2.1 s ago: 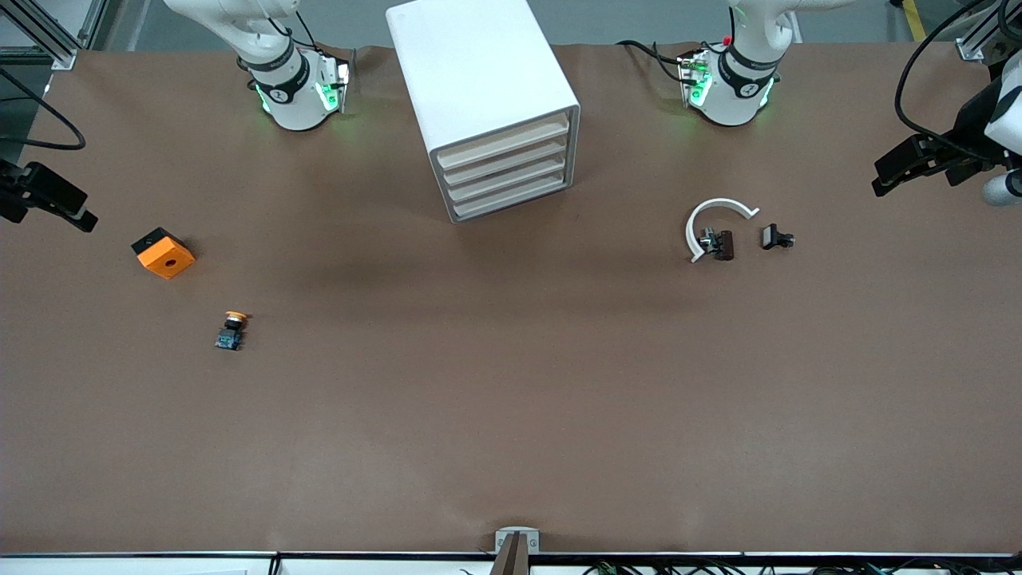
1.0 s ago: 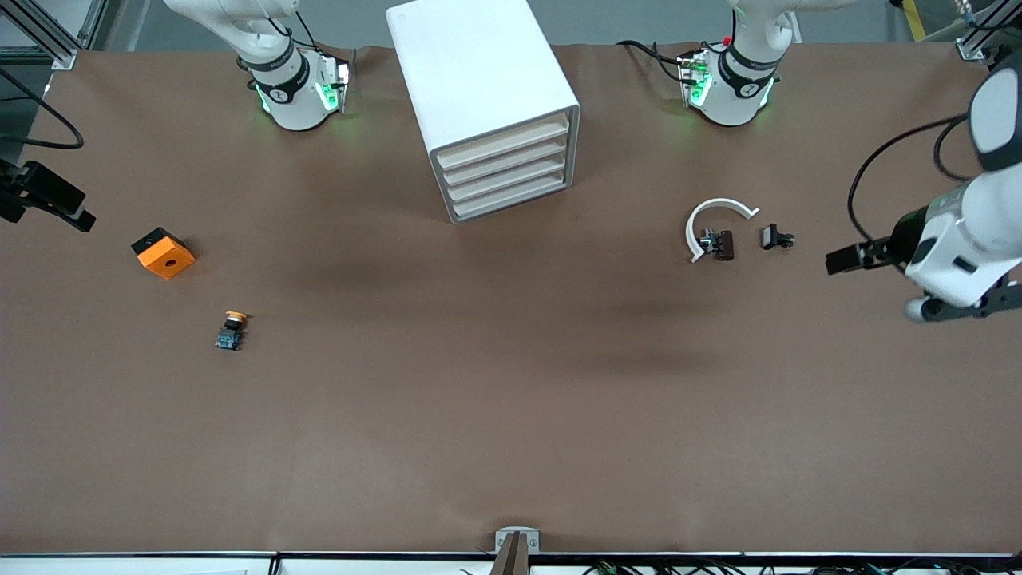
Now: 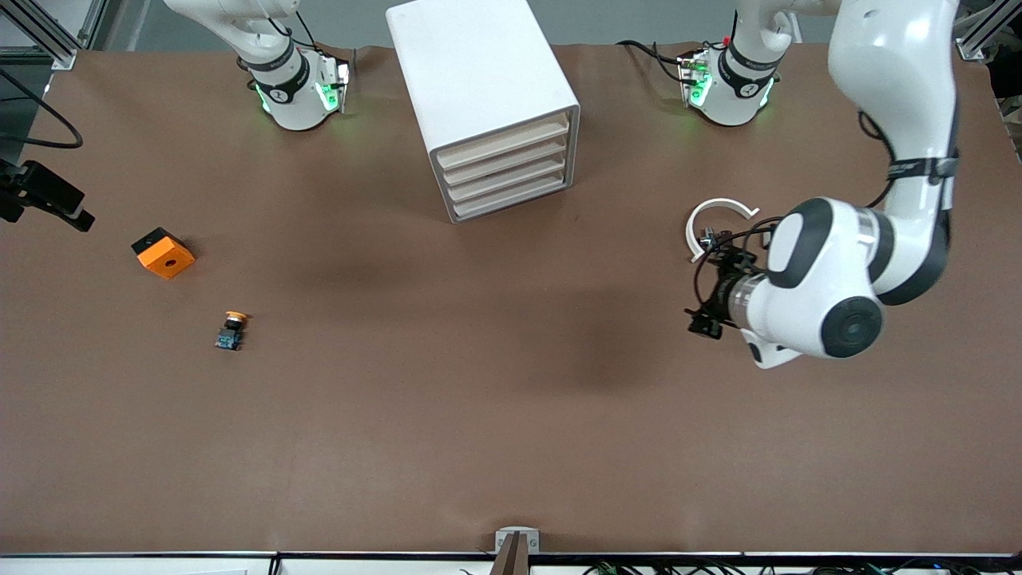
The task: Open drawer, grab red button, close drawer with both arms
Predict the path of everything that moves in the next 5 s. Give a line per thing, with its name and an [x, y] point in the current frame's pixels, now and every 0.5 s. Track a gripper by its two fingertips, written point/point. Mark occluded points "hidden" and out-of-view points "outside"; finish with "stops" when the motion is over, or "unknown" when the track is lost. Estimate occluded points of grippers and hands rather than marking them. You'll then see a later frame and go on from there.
white drawer: [490, 128] [490, 128] [490, 128] [490, 128] [490, 128] [490, 128] [490, 128] [492, 133] [497, 146] [510, 177] [515, 188]
red push button: hidden hidden hidden hidden hidden hidden hidden hidden [502, 167] [515, 198] [521, 208]
robot's left gripper: [691, 310]/[711, 264] [635, 292]/[643, 247] [583, 266]/[584, 223] [552, 227]/[554, 189] [534, 198]/[536, 166] [523, 179]/[522, 155] [519, 171]/[519, 154] [516, 162]/[515, 151] [523, 178]/[523, 174] [533, 220]/[532, 215] [545, 245]/[541, 228]
robot's right gripper: [22, 217]/[88, 225] [18, 216]/[84, 225] [17, 216]/[84, 225] [17, 216]/[83, 225] [17, 216]/[83, 225] [16, 216]/[83, 225] [16, 216]/[83, 225] [16, 216]/[83, 225] [16, 216]/[83, 225] [47, 215]/[113, 223] [212, 168]/[263, 196]

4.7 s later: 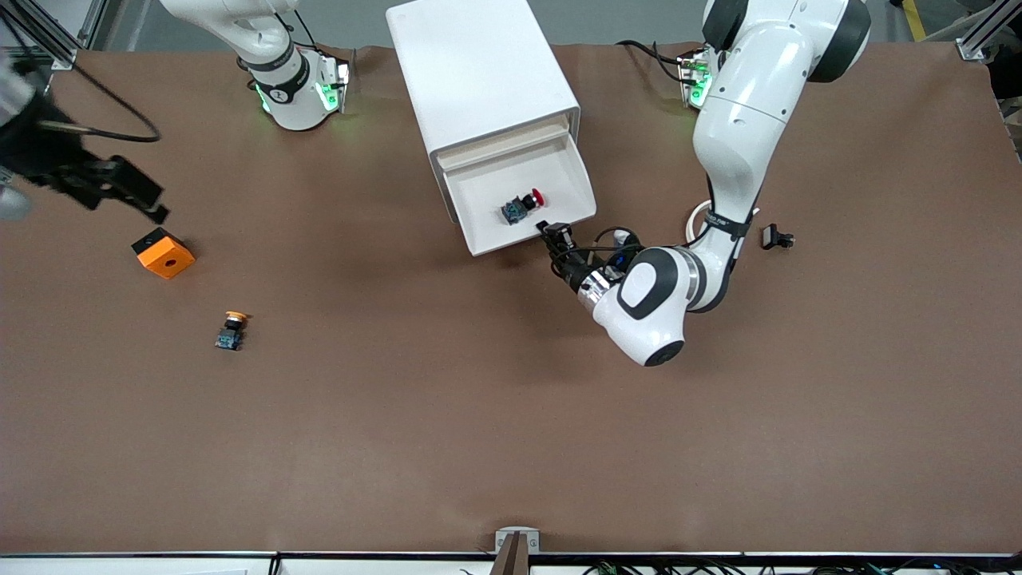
red push button: [521, 208] [522, 209] [522, 209] [522, 209] [522, 209] [522, 209] [522, 209] [522, 209] [519, 209] [470, 211] [331, 232]
robot's left gripper: [540, 228]/[539, 224] [554, 263]/[548, 236] [616, 323]/[615, 281] [678, 342]/[678, 293] [705, 324]/[724, 273] [714, 311]/[752, 273] [727, 303]/[776, 277] [737, 300]/[793, 281] [739, 296]/[791, 278] [740, 267]/[793, 250] [644, 287]/[696, 281]
robot's right gripper: [103, 204]/[165, 217] [281, 149]/[327, 183] [403, 161]/[444, 197] [474, 184]/[508, 218] [483, 200]/[515, 233] [488, 203]/[520, 235] [495, 203]/[526, 235] [501, 210]/[521, 230] [505, 214]/[519, 228] [461, 212]/[477, 227] [295, 247]/[317, 257]

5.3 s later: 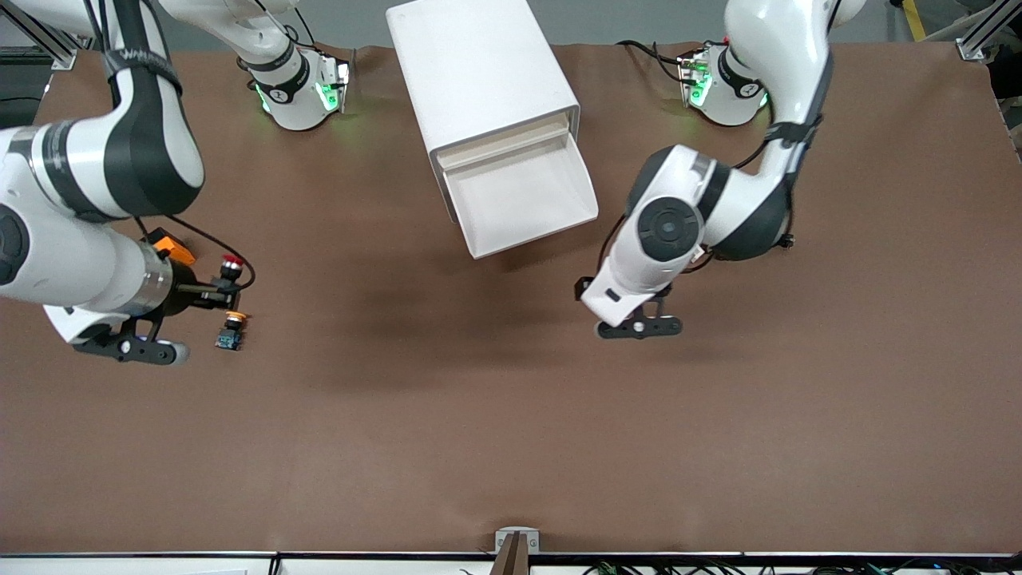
white drawer: [516, 190] [513, 185] [511, 179] [499, 152] [491, 131] stops
red push button: [230, 273] [245, 307] [260, 340] stops
robot's left gripper: [590, 298]/[638, 295] [545, 284]/[588, 273] [524, 240]/[566, 228] [514, 202]/[554, 191] [503, 182]/[543, 170] [496, 184]/[536, 173] [506, 214]/[546, 201] [569, 290]/[612, 268] [672, 323]/[718, 295] [770, 301]/[825, 280] [823, 280]/[883, 261]
robot's right gripper: [210, 299]/[234, 303] [229, 348]/[251, 348] [244, 359]/[264, 359] [248, 362]/[267, 361] [252, 356]/[271, 356] [251, 355]/[270, 355] [231, 355]/[273, 355] [201, 347]/[249, 347] [178, 327]/[227, 330] [140, 317]/[195, 317] [82, 238]/[145, 237]

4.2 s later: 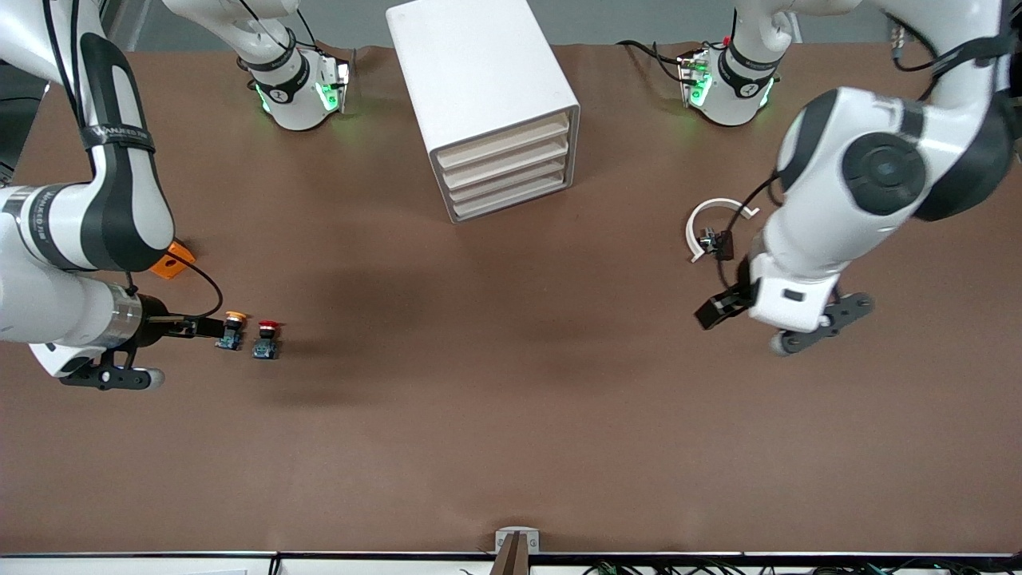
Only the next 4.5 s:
robot's left gripper: [710, 322]/[758, 296] [801, 290]/[859, 271] [824, 275]/[885, 257] [840, 254]/[904, 236] [845, 231]/[913, 220] [868, 205]/[937, 200] [875, 214]/[943, 212] [859, 201]/[925, 201] [858, 189]/[922, 185] [864, 189]/[927, 181]
robot's right gripper: [168, 329]/[219, 332] [116, 291]/[174, 290] [75, 215]/[139, 214] [59, 197]/[125, 197] [49, 197]/[116, 197] [47, 199]/[114, 200] [54, 208]/[120, 209] [48, 198]/[114, 199] [41, 197]/[108, 198] [33, 196]/[102, 197]

